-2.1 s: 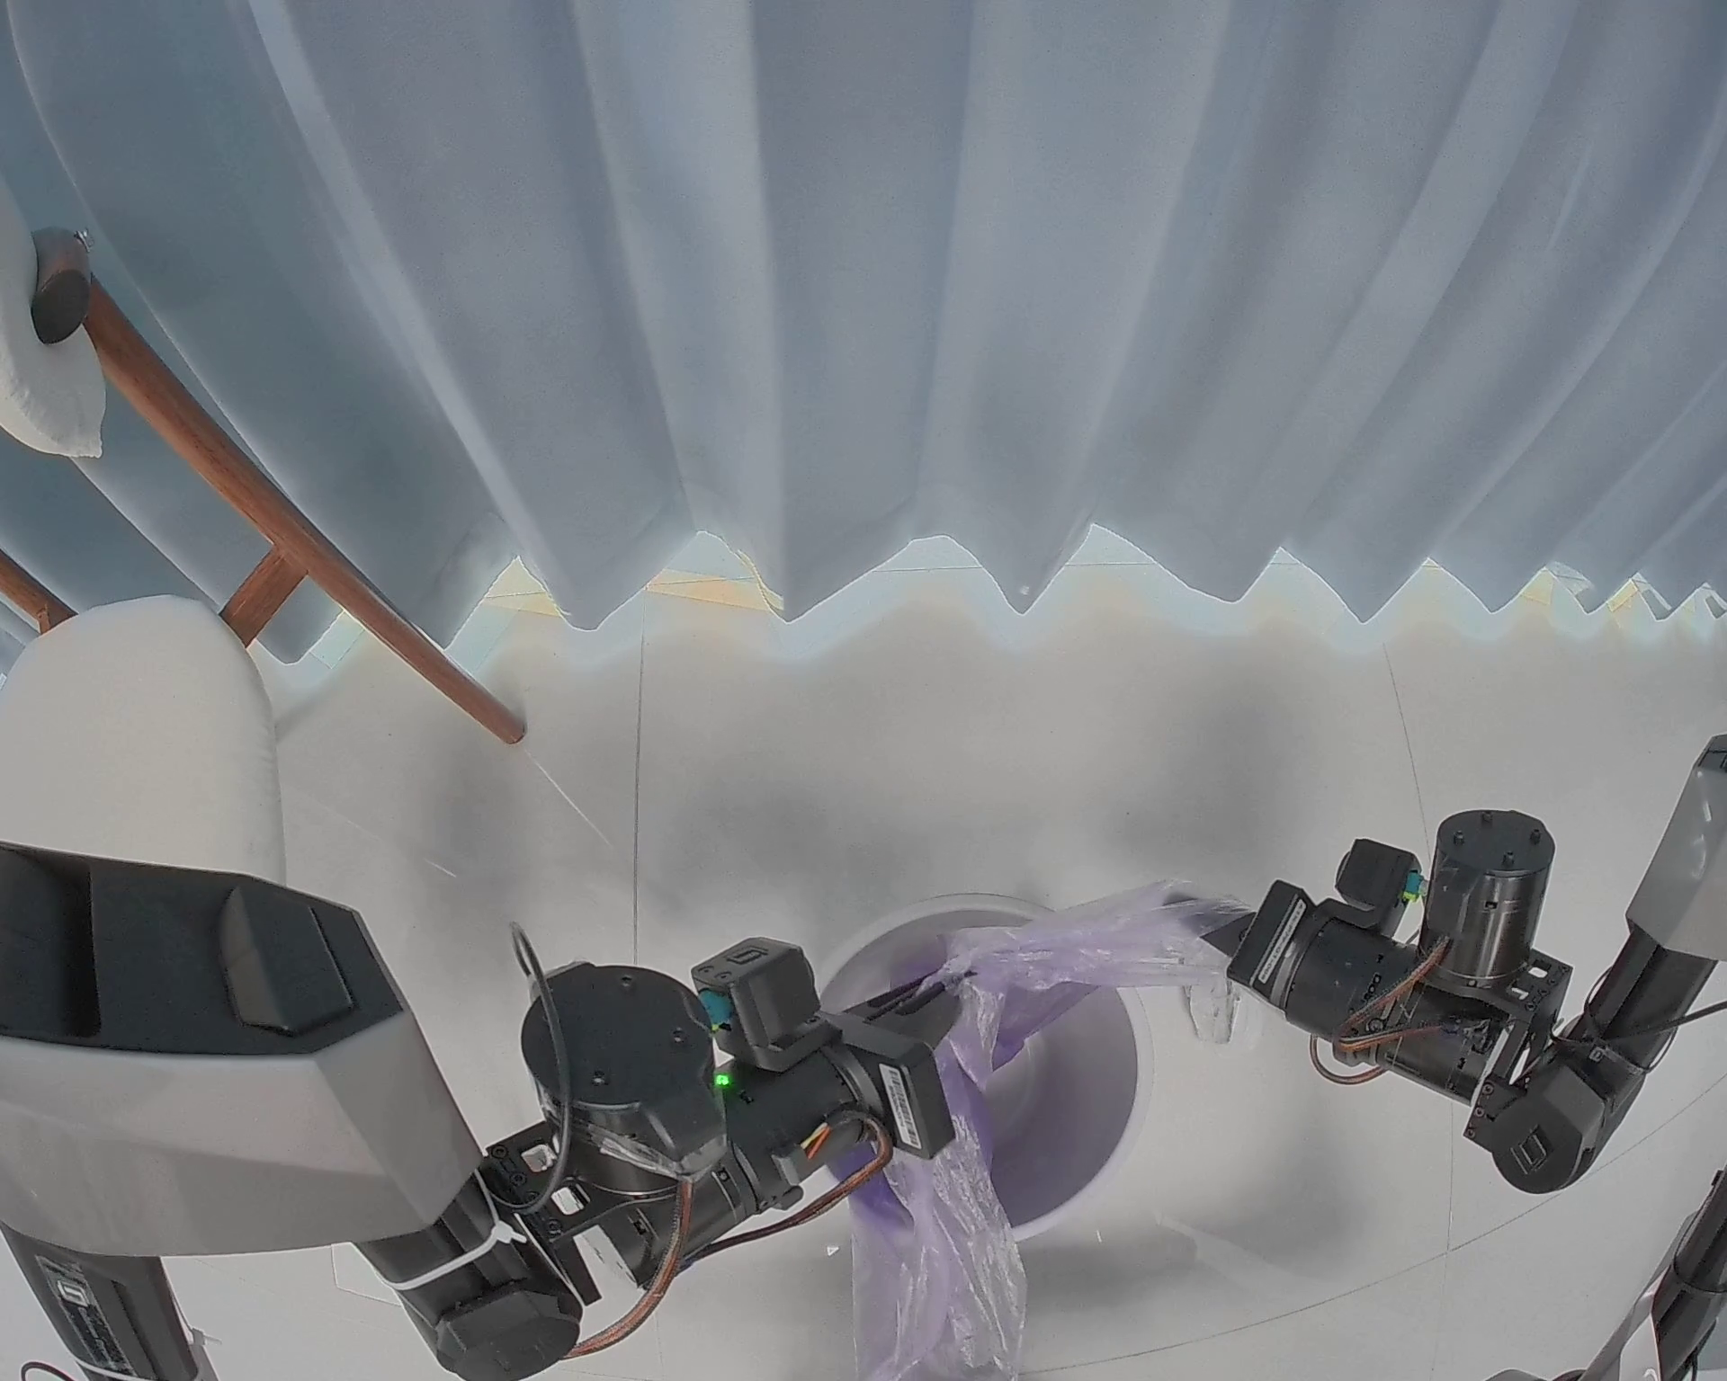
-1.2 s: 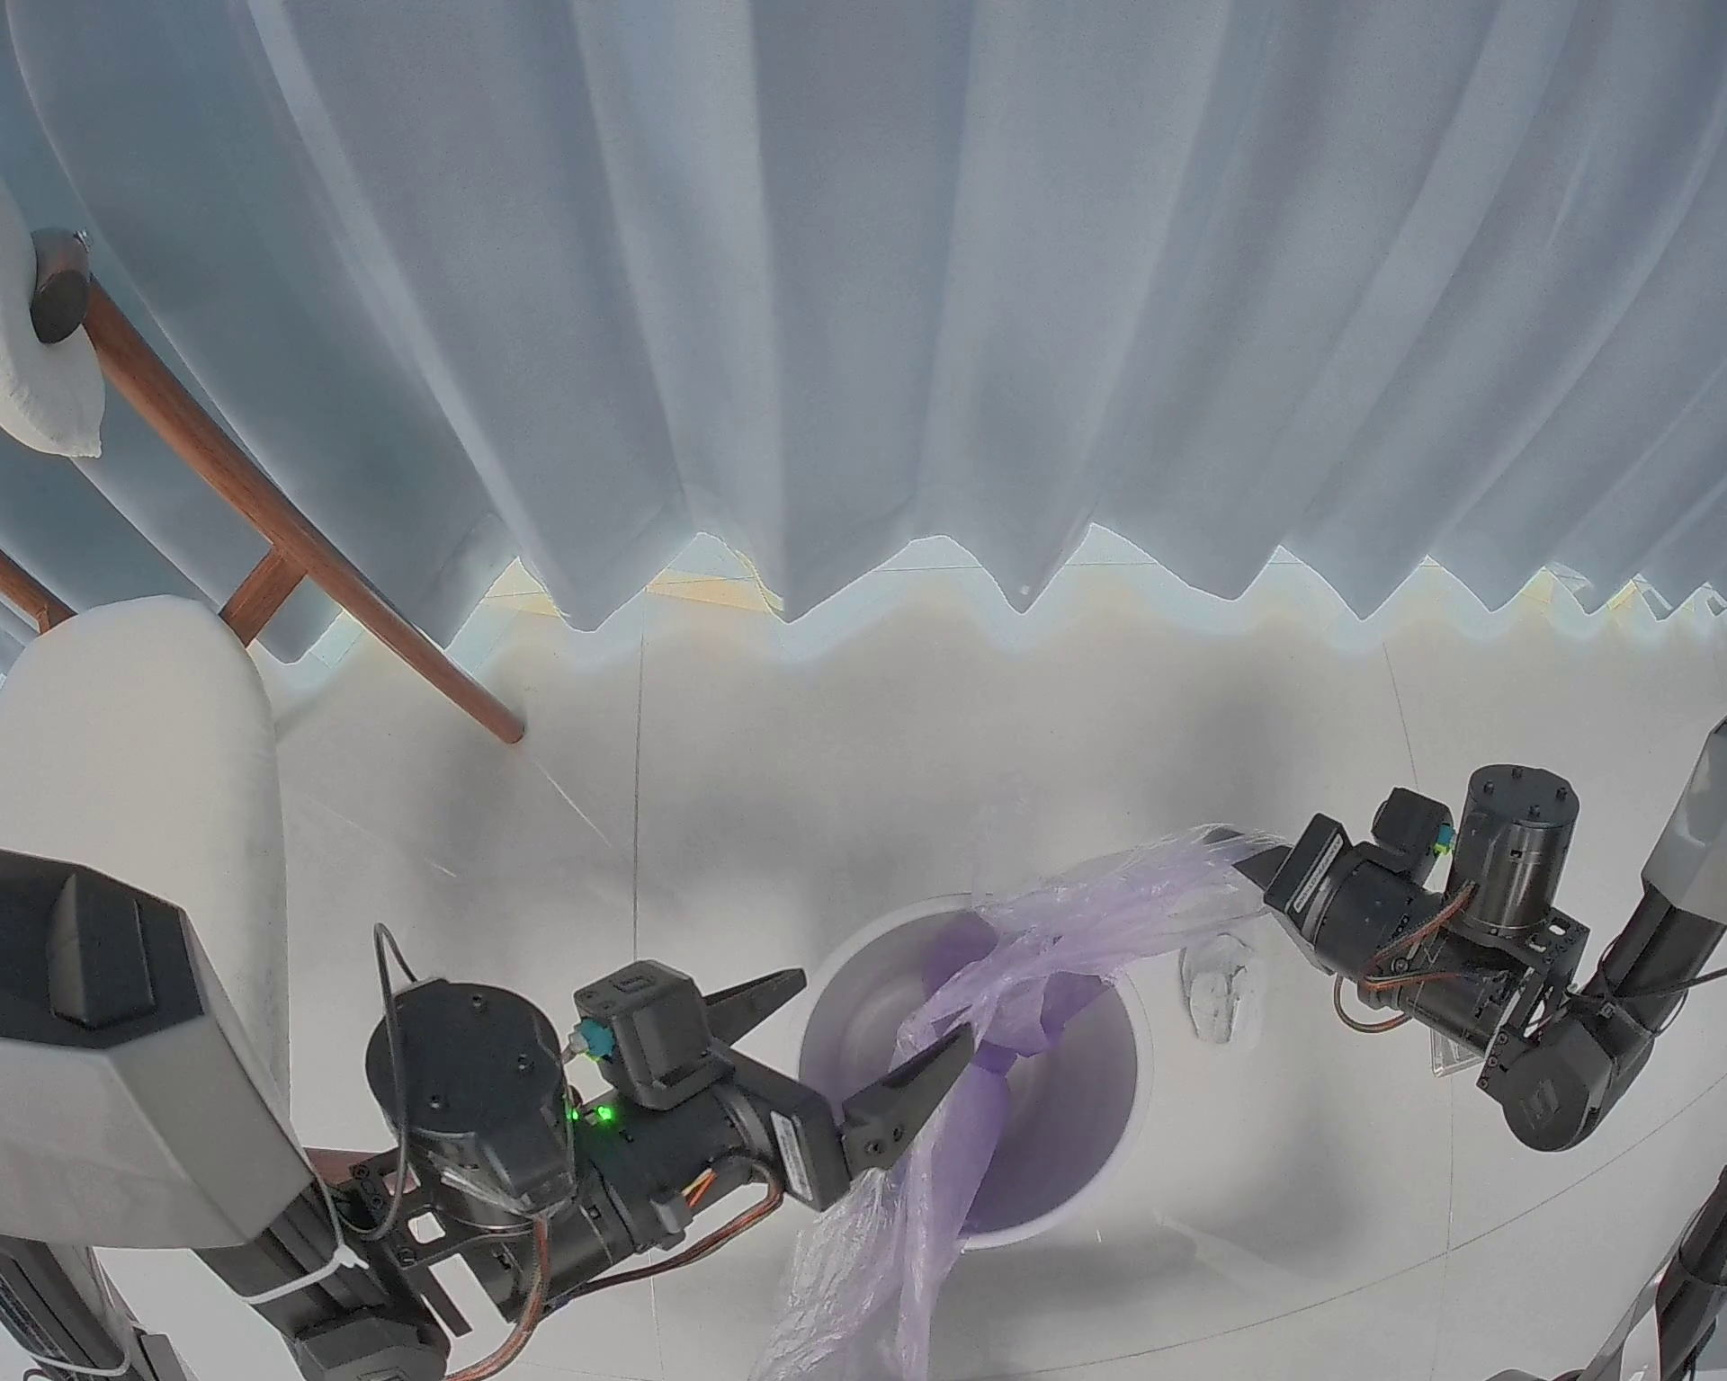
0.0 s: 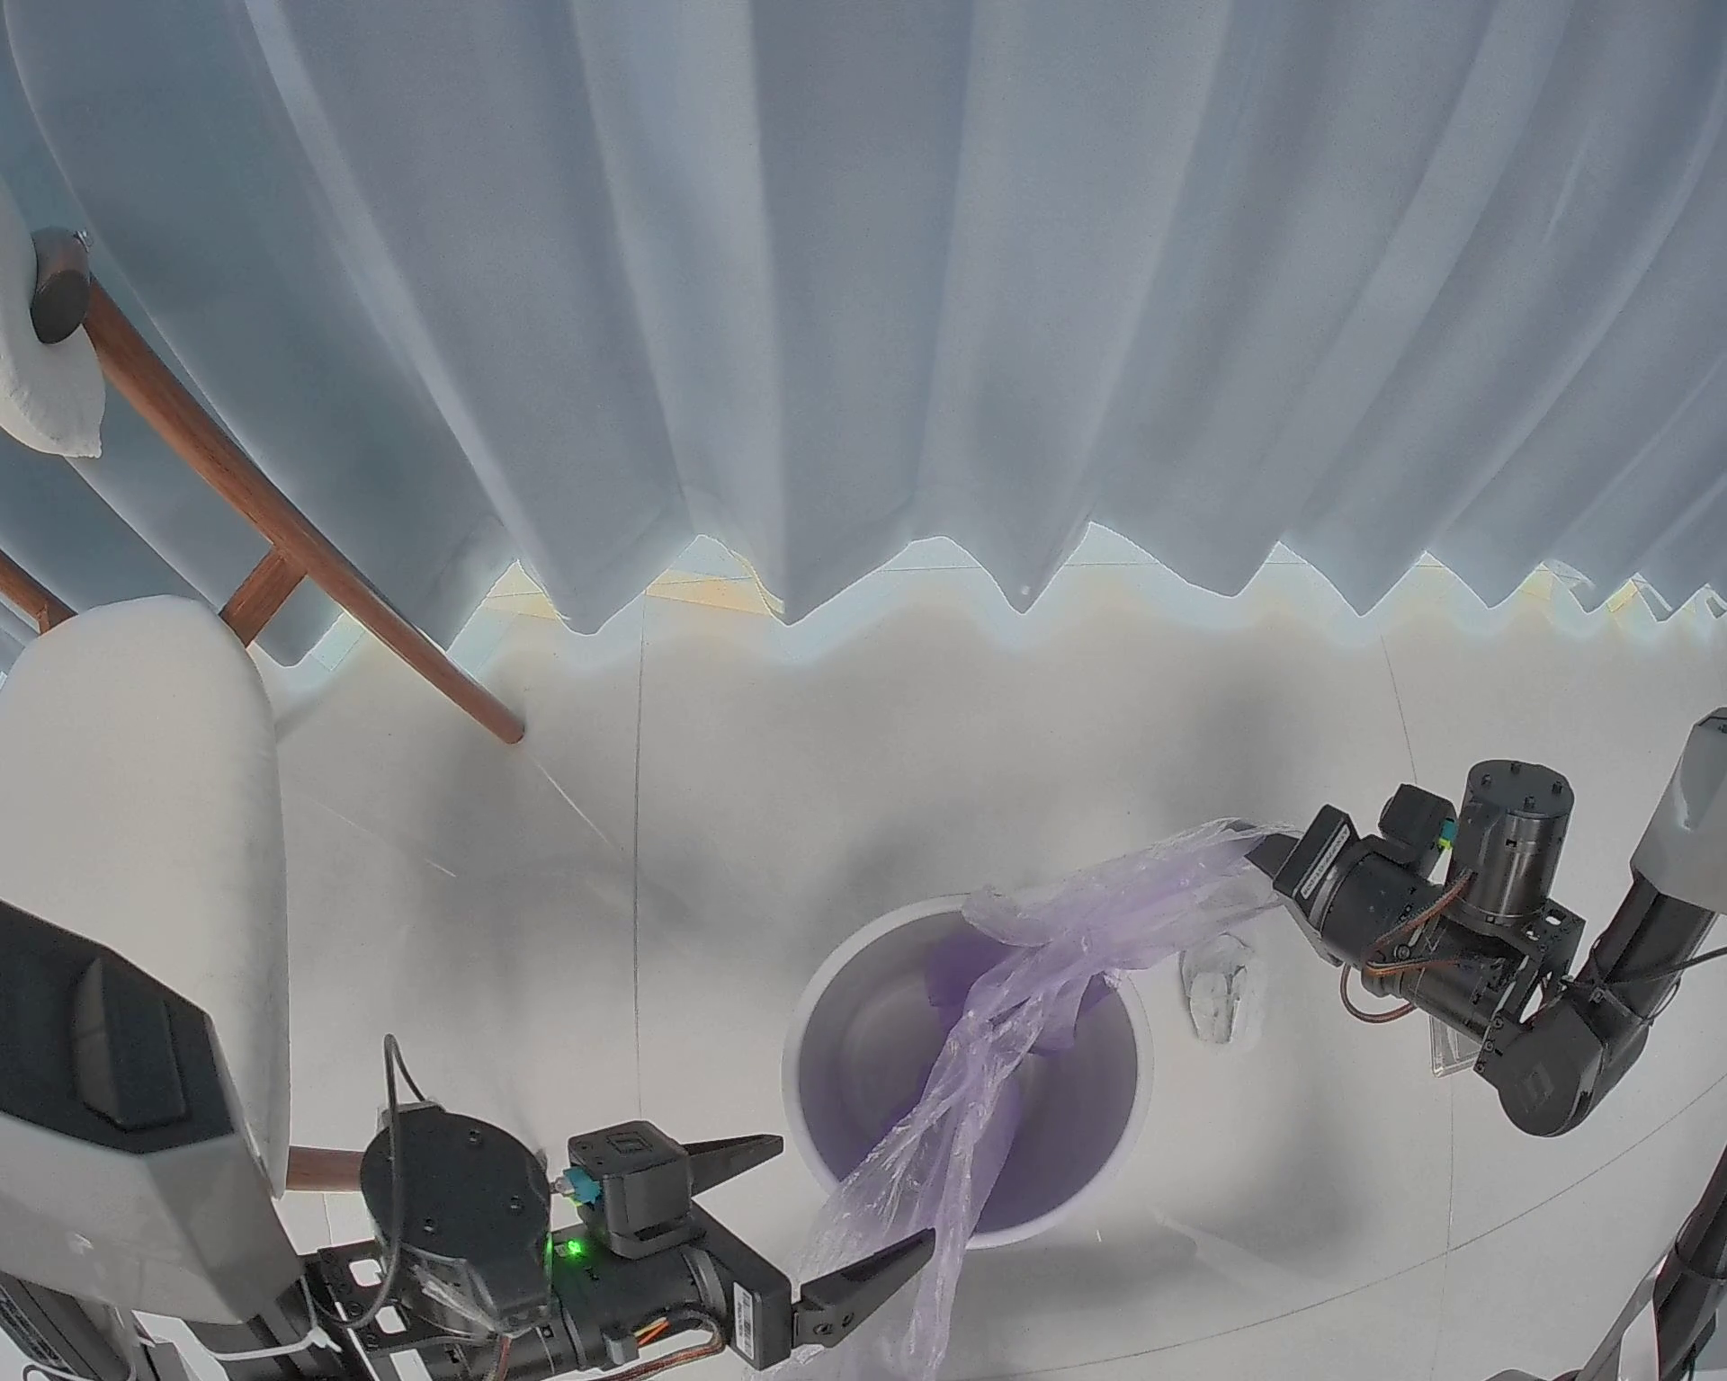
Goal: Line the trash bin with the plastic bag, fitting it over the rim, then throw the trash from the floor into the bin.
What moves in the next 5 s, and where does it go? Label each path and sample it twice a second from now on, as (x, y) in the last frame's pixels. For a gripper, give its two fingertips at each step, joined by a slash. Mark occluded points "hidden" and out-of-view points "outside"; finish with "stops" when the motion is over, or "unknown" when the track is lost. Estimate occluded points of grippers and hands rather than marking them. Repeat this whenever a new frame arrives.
purple plastic bag: (1004, 1041) (991, 1048) (971, 1052) (936, 976) (949, 920) (961, 898) (965, 847) (969, 815) (963, 815) (961, 822) (961, 831)
round white trash bin: (966, 1071) (966, 1071) (966, 1071) (966, 1033) (966, 943) (966, 925) stops
robot's left gripper: (782, 1145)/(926, 1239) (830, 1159)/(879, 1188) (875, 1073)/(882, 1077) (839, 914)/(846, 916) (850, 905)/(858, 907) (865, 879)/(872, 880) (897, 773)/(903, 773) (863, 718)/(868, 716) (846, 724)/(851, 722) (812, 726)/(817, 724) (789, 739)/(793, 737)
robot's right gripper: (1229, 836)/(1232, 841) (1227, 837)/(1230, 841) (1227, 832)/(1229, 836) (1230, 845)/(1232, 850) (1243, 830)/(1245, 835) (1256, 825)/(1259, 828) (1232, 686)/(1236, 691) (1223, 667)/(1227, 671) (1204, 706)/(1207, 710) (1198, 741)/(1201, 745) (1206, 748)/(1209, 752)

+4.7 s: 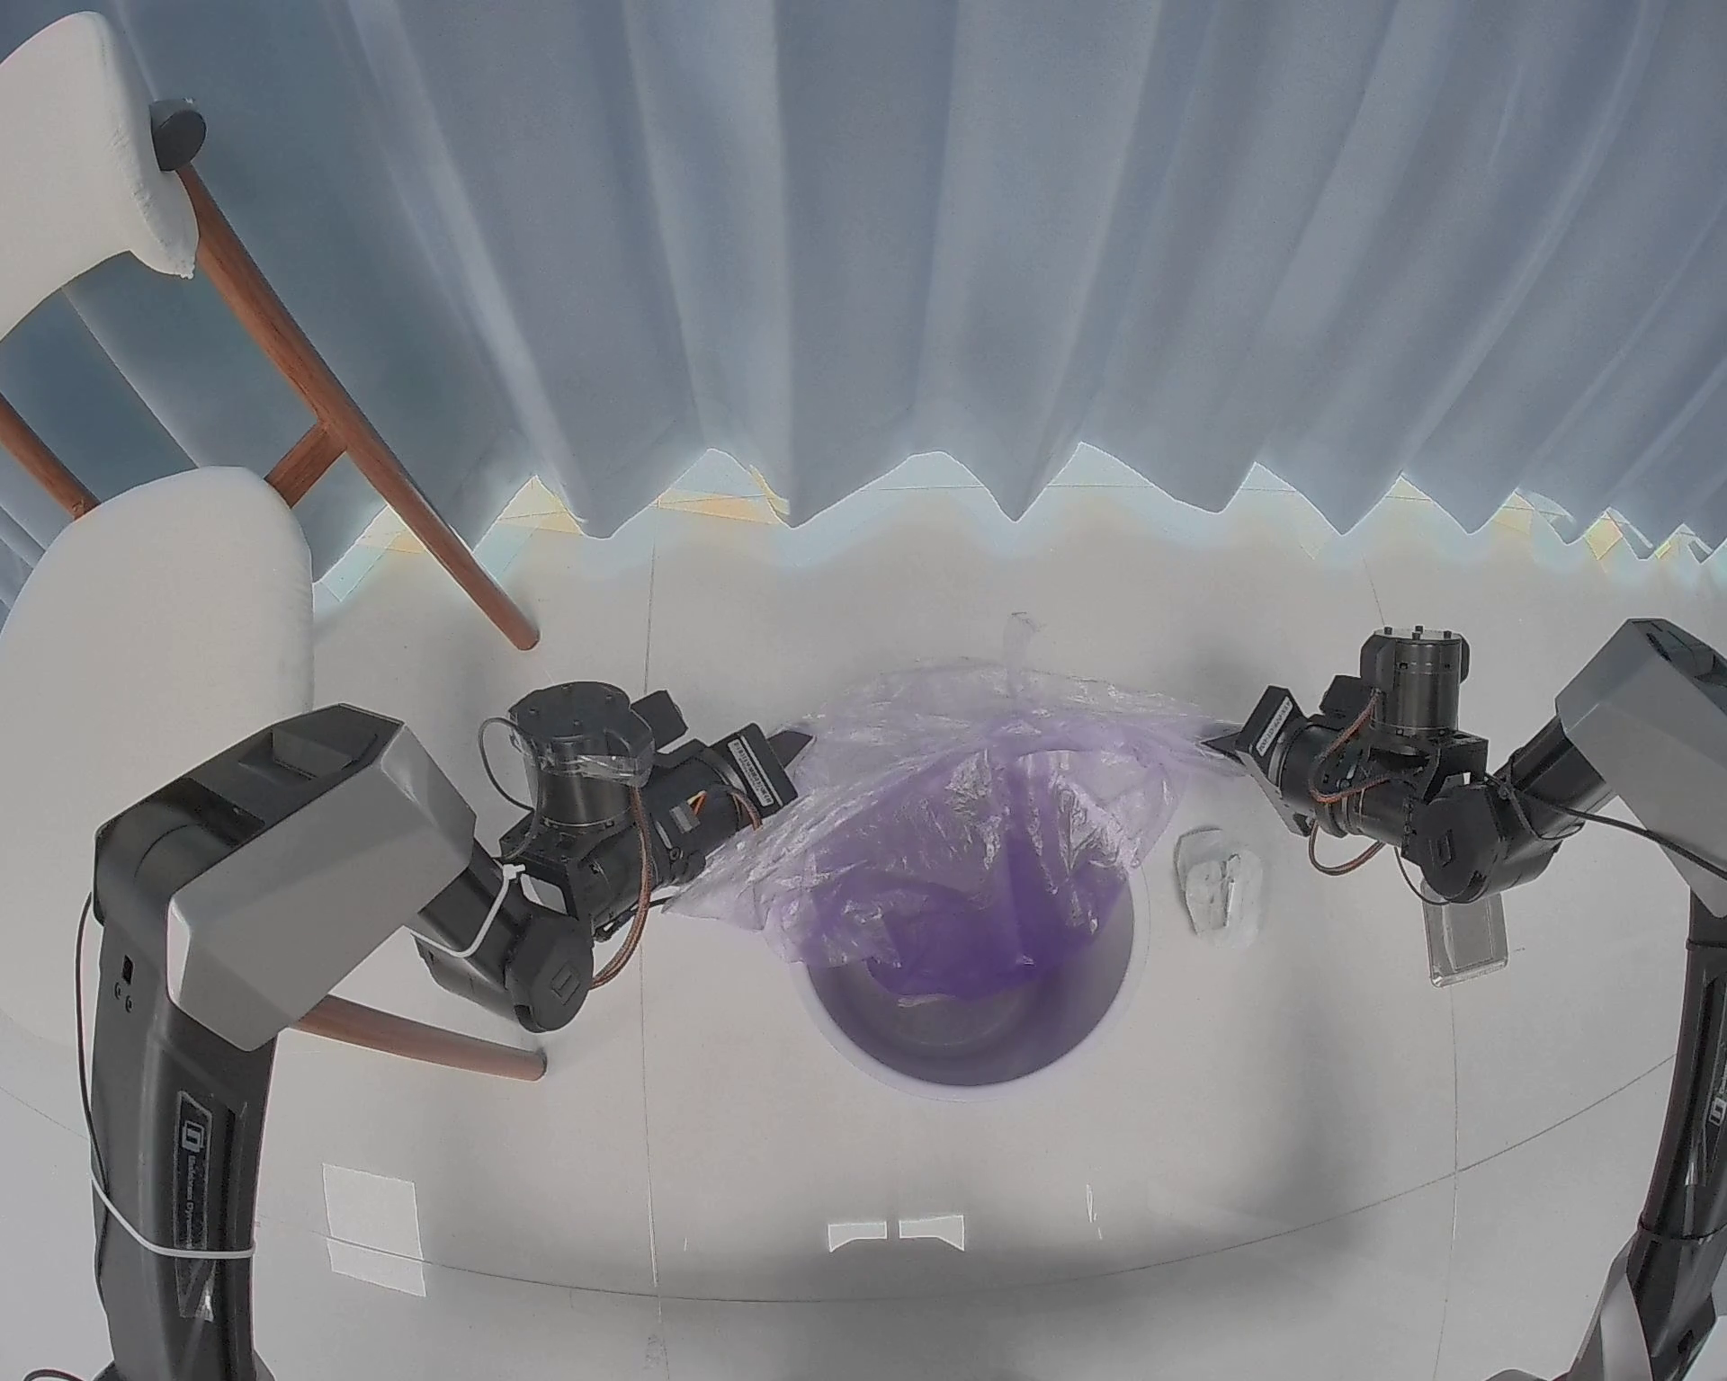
purple plastic bag: (961, 828) (961, 833) (959, 831) (964, 829) (961, 830) (956, 833) (950, 836) (950, 842) (950, 847) (960, 856) (966, 870)
robot's left gripper: (802, 732)/(806, 730) (788, 741)/(793, 739) (793, 741)/(798, 739) (803, 739)/(807, 737) (829, 742)/(833, 740) (833, 737)/(837, 735) (845, 738)/(849, 737) (832, 744)/(837, 743) (739, 799)/(746, 799) (717, 853)/(724, 854) (709, 948)/(716, 949)
robot's right gripper: (1205, 742)/(1209, 746) (1204, 744)/(1208, 748) (1179, 699)/(1229, 773) (1183, 627)/(1211, 751) (1079, 600)/(1105, 750) (1014, 674)/(1052, 817) (1014, 756)/(1018, 768) (1046, 813)/(1050, 819) (1147, 796)/(1151, 802) (1237, 733)/(1241, 738) (1253, 808)/(1257, 812)

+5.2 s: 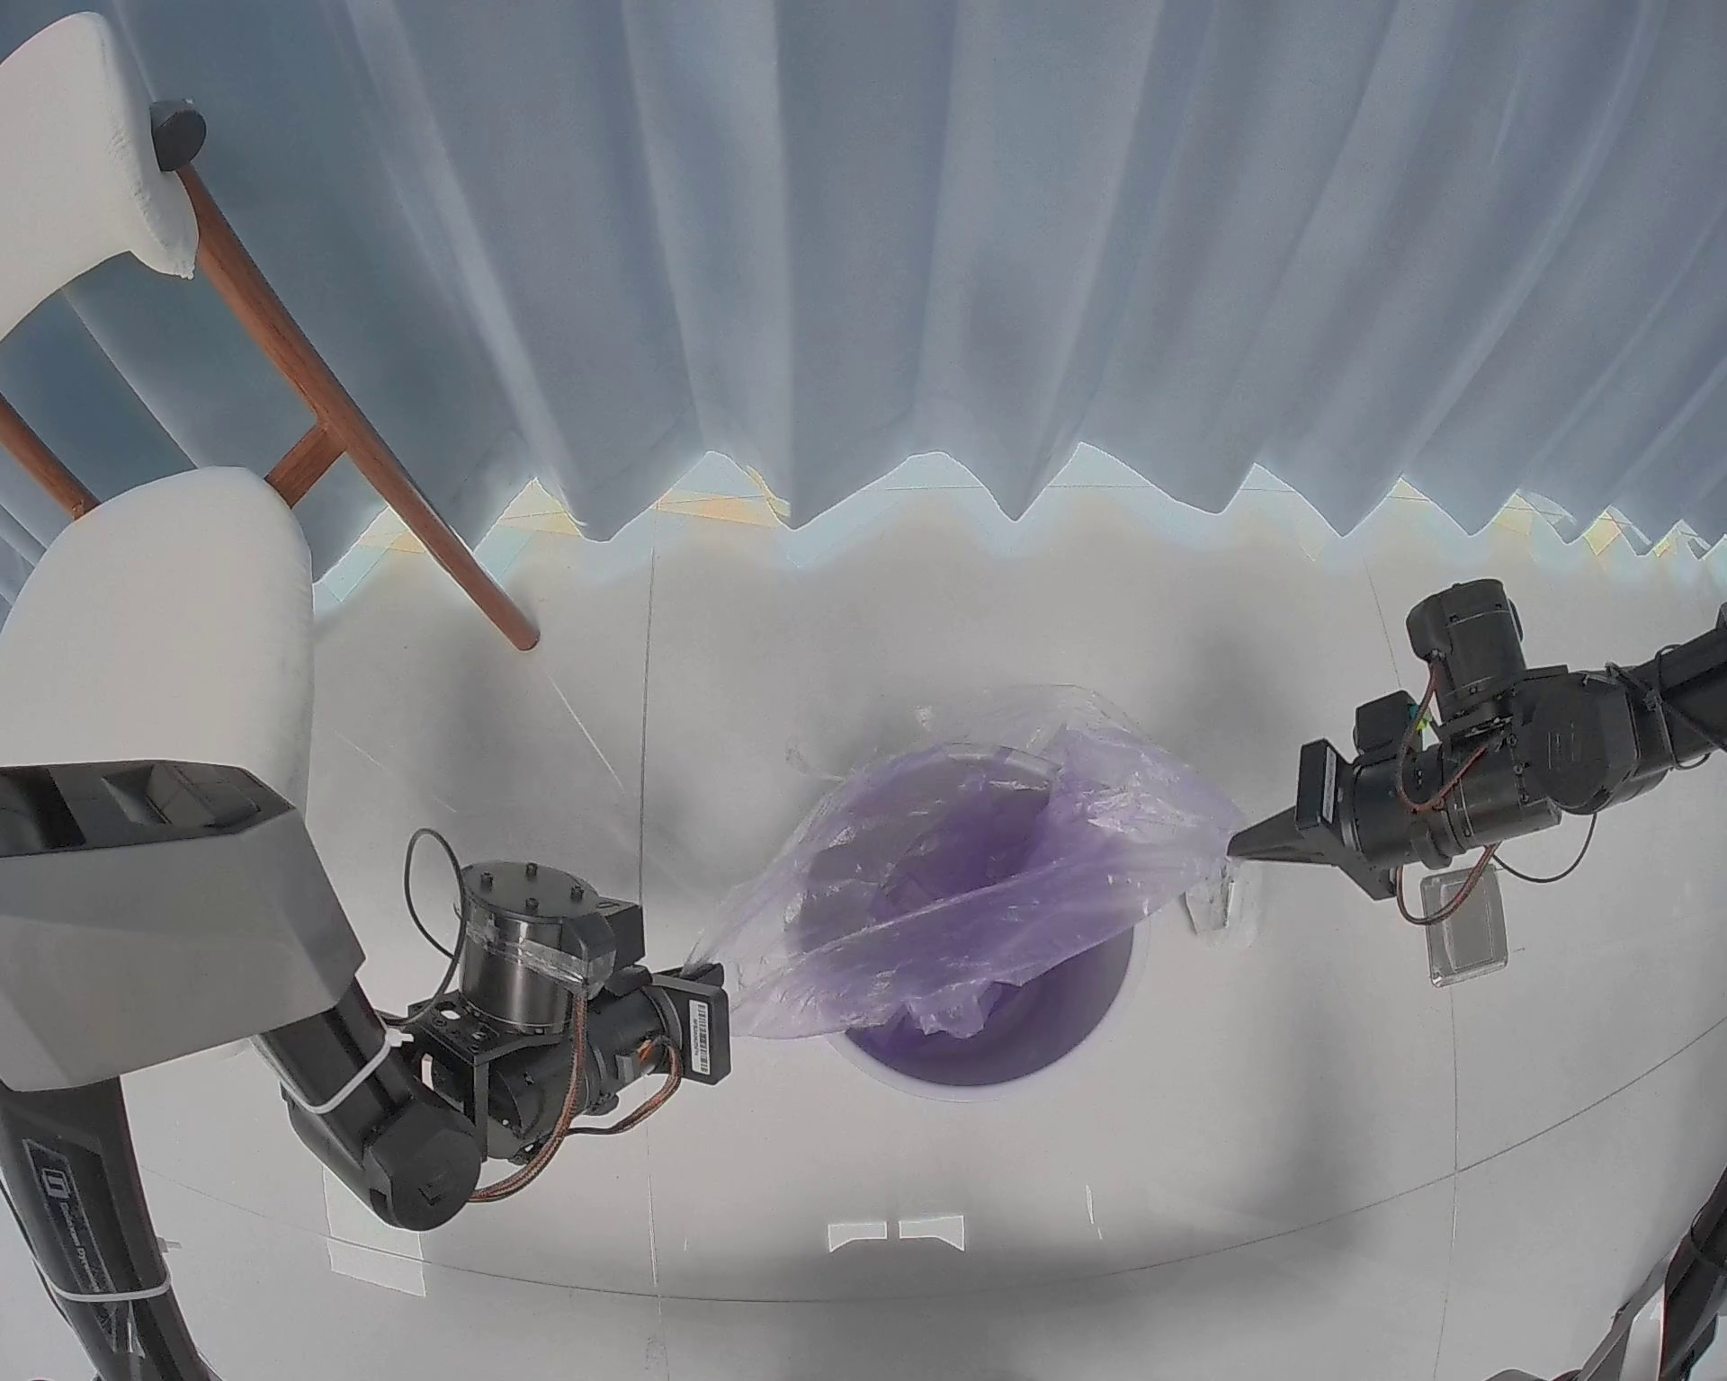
purple plastic bag: (966, 877) (974, 928) (972, 955) stops
robot's left gripper: (712, 971)/(719, 973) (729, 1036)/(735, 1038) (733, 1056)/(740, 1058) (726, 1065)/(732, 1068) (714, 1045)/(720, 1048) (713, 1044)/(720, 1046) (651, 997)/(778, 1035) (594, 913)/(737, 948) (555, 646)/(725, 658) (574, 232)/(684, 107) (774, 270)/(730, 66)
robot's right gripper: (1237, 857)/(1241, 860) (1238, 976)/(1242, 978) (1236, 1009)/(1241, 1010) (1238, 1031)/(1243, 1032) (1242, 1031)/(1247, 1032) (1238, 1030)/(1243, 1031) (1196, 1017)/(1272, 1029) (1206, 991)/(1299, 1007) (1235, 916)/(1326, 934) (1268, 820)/(1353, 851) (1289, 781)/(1368, 816)

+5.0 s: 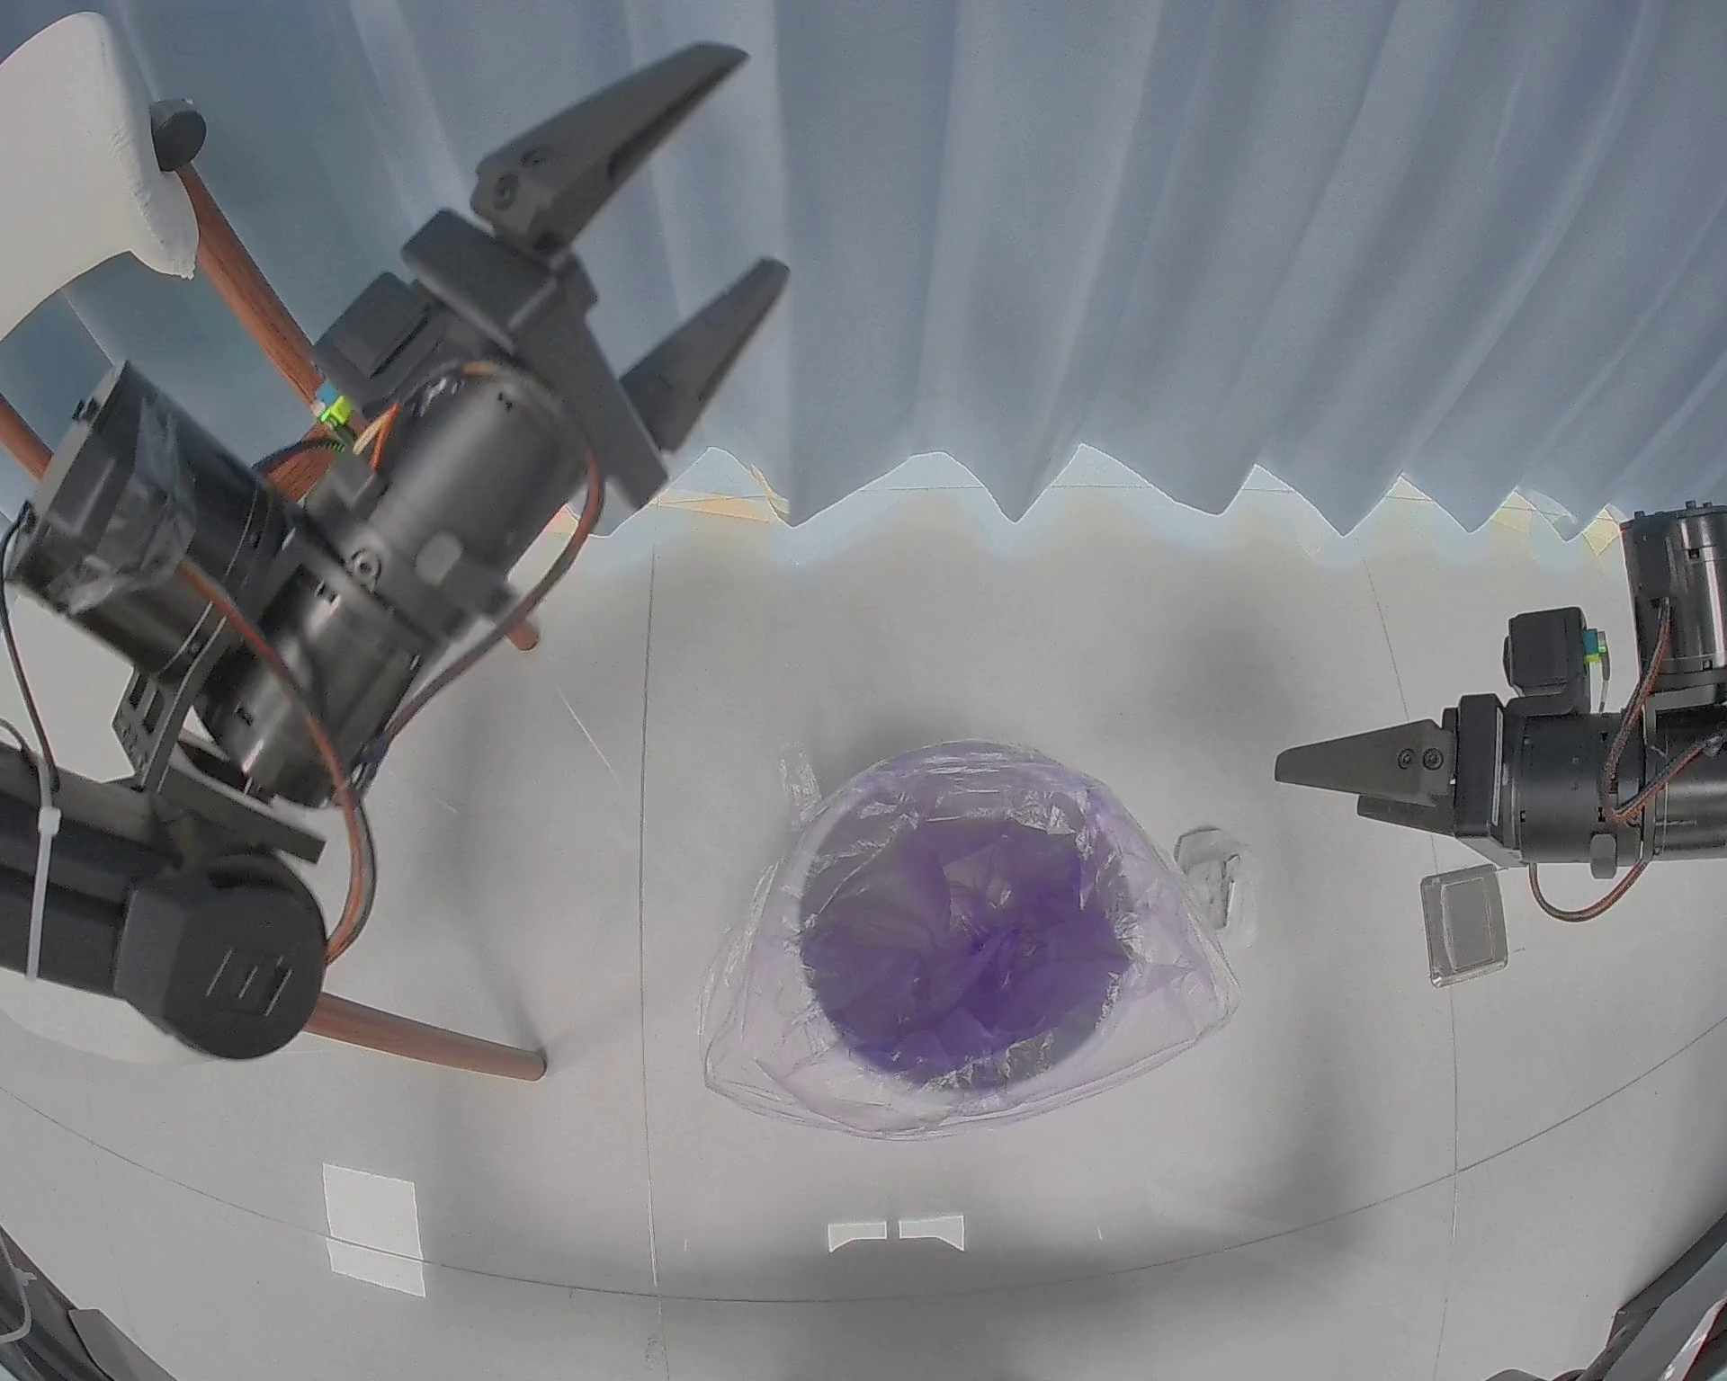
purple plastic bag: (963, 952) (963, 952) (984, 991) (1005, 1031) (1011, 1045) (990, 1047) (968, 1057) (963, 1060) (963, 1019) (953, 1010) (941, 1012)
round white trash bin: (963, 931) (963, 931) (985, 971) (1007, 1011) (1014, 1026) (991, 1028) (968, 1038) (963, 1041) (963, 1002) (953, 995) (941, 997)
robot's left gripper: (774, 270)/(730, 66) (771, 597)/(840, 515) (712, 652)/(841, 641) (676, 641)/(805, 637) (688, 548)/(817, 527) (698, 557)/(818, 523) (673, 536)/(816, 526) (655, 487)/(798, 448) (654, 476)/(798, 434) (645, 449)/(789, 404) (653, 461)/(798, 420)
robot's right gripper: (1289, 781)/(1368, 816) (1279, 758)/(1362, 795) (1214, 786)/(1307, 806) (1162, 807)/(1256, 813) (1168, 838)/(1246, 826) (1156, 821)/(1239, 798) (1122, 869)/(1208, 836) (1103, 886)/(1189, 850) (1098, 882)/(1185, 844) (1088, 854)/(1175, 813) (1051, 872)/(1136, 816)

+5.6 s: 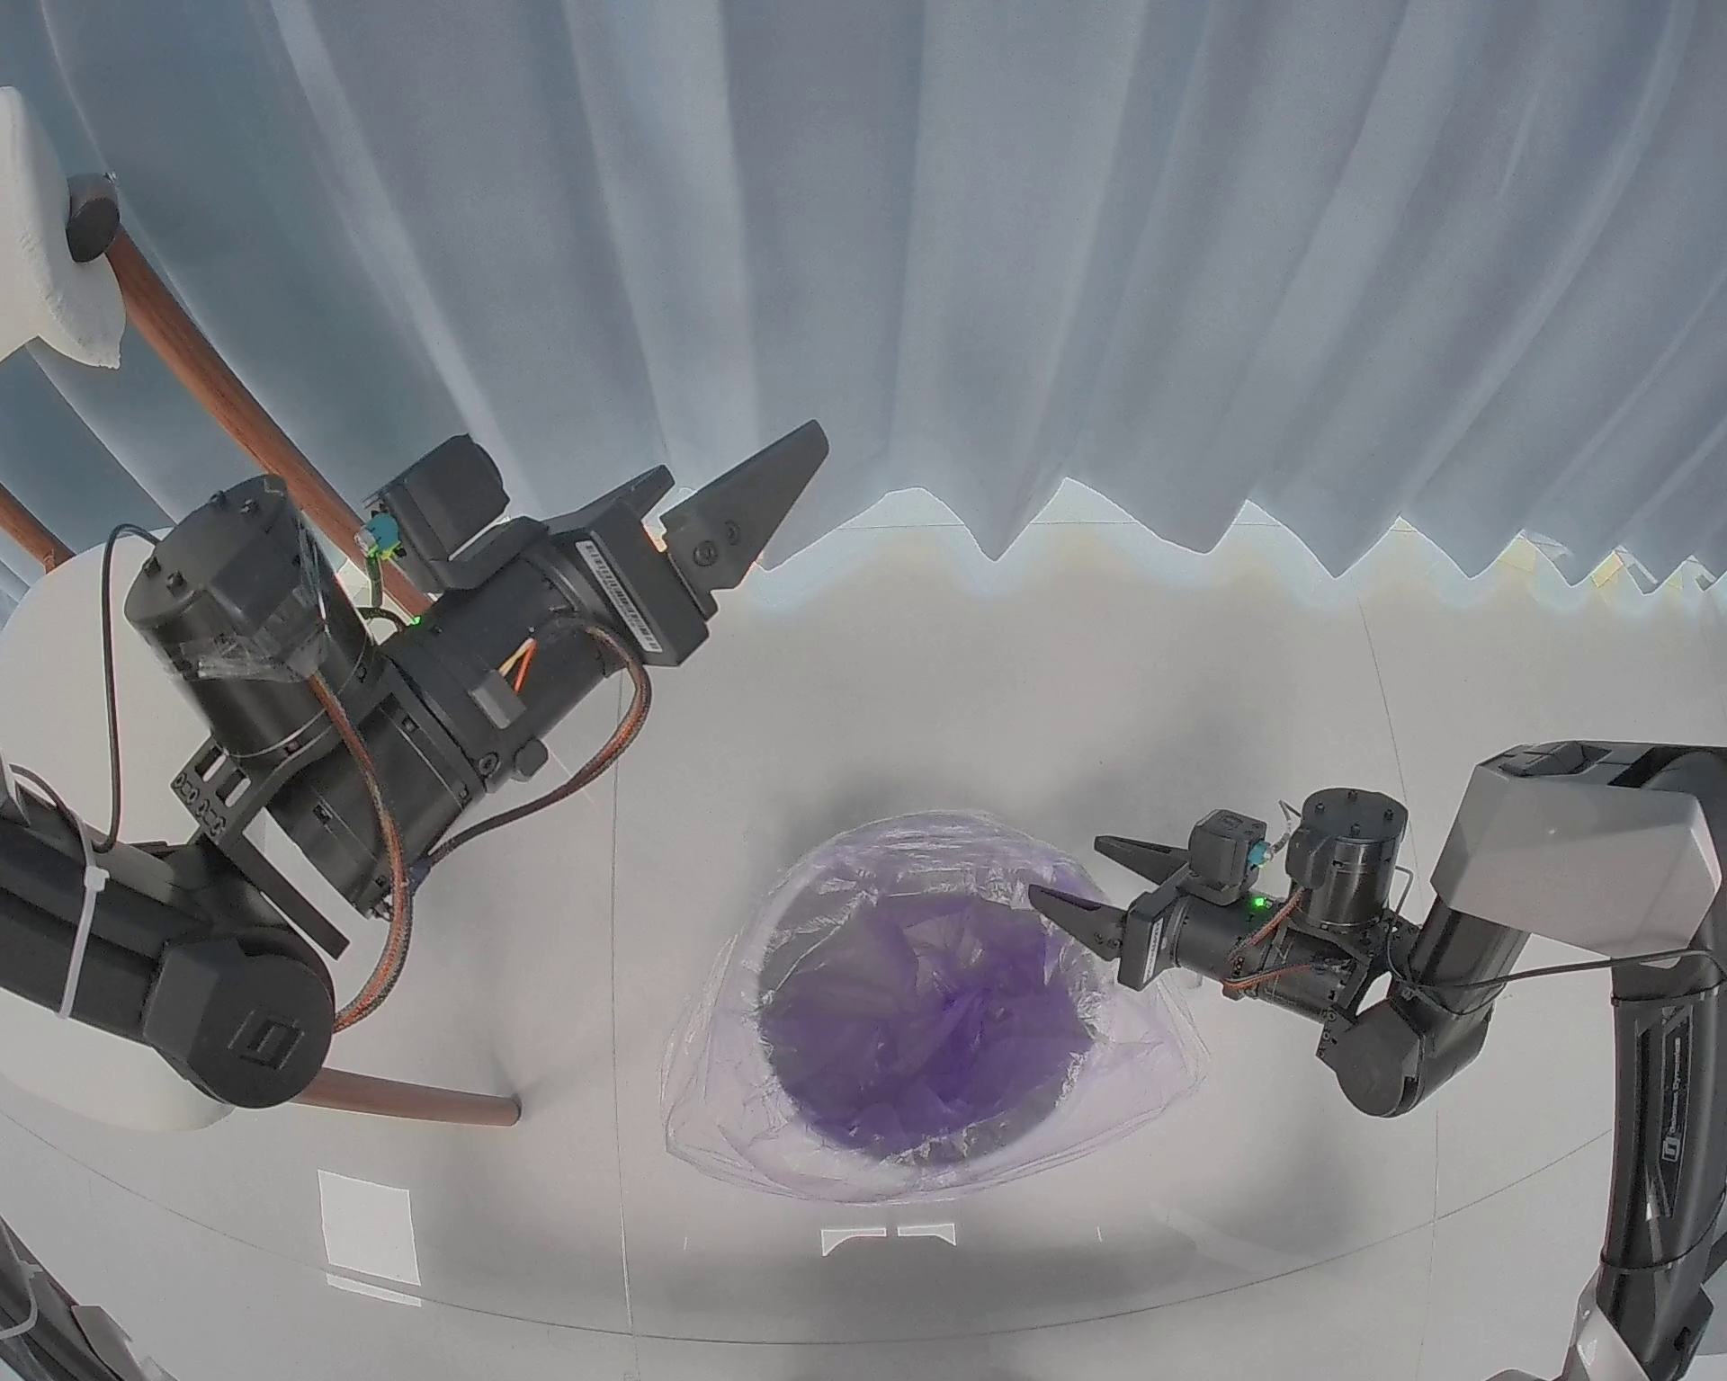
purple plastic bag: (925, 1014) (933, 1003) (939, 981) (938, 980) (931, 987) (923, 994) (914, 998) stops
robot's left gripper: (665, 474)/(811, 437) (671, 489)/(824, 470) (673, 492)/(826, 474) (679, 506)/(832, 491) (689, 520)/(842, 508) (704, 537)/(856, 528) (710, 552)/(862, 546) (712, 552)/(864, 547) (720, 577)/(873, 573) (722, 650)/(865, 651) (712, 684)/(834, 689)
robot's right gripper: (1039, 895)/(1101, 853) (1072, 851)/(1077, 848) (1074, 777)/(1078, 778) (1079, 802)/(1083, 803) (1064, 851)/(1068, 852) (1060, 877)/(1064, 878) (1058, 888)/(1062, 889) (1034, 884)/(1077, 890) (1044, 828)/(1096, 858) (1098, 744)/(1146, 783) (1107, 705)/(1154, 743)

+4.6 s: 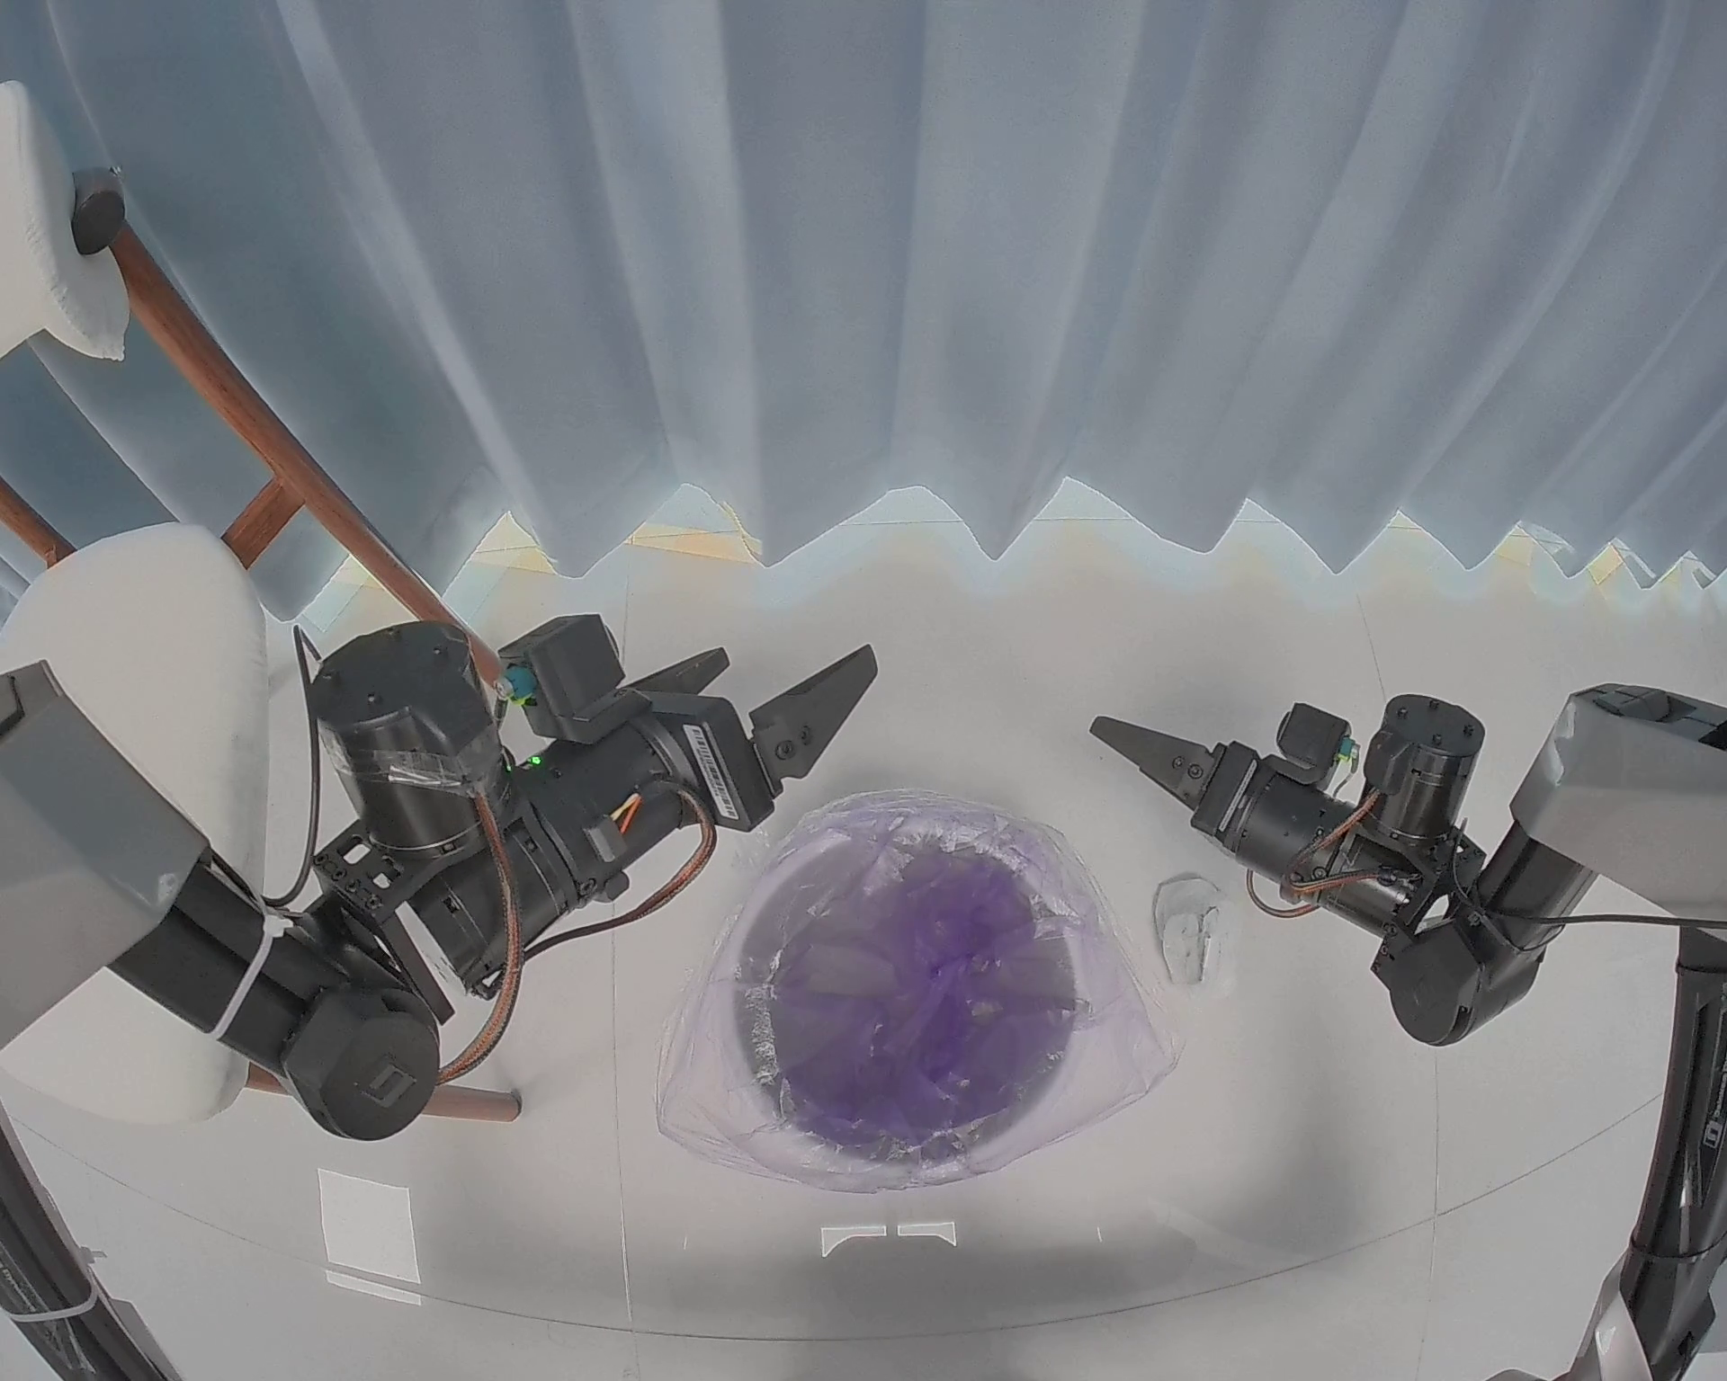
robot's left gripper: (724, 656)/(864, 658) (716, 694)/(835, 702) (716, 700)/(821, 721) (706, 751)/(803, 768) (651, 815)/(718, 819) (666, 886)/(739, 910) (682, 905)/(739, 922) (706, 912)/(710, 913) (699, 925)/(703, 925) (679, 923)/(683, 923) (625, 853)/(686, 857)
robot's right gripper: (1101, 735)/(1149, 774) (1110, 696)/(1156, 733) (1114, 696)/(1159, 730) (1112, 696)/(1159, 723) (1109, 699)/(1157, 726) (1105, 707)/(1154, 733) stops

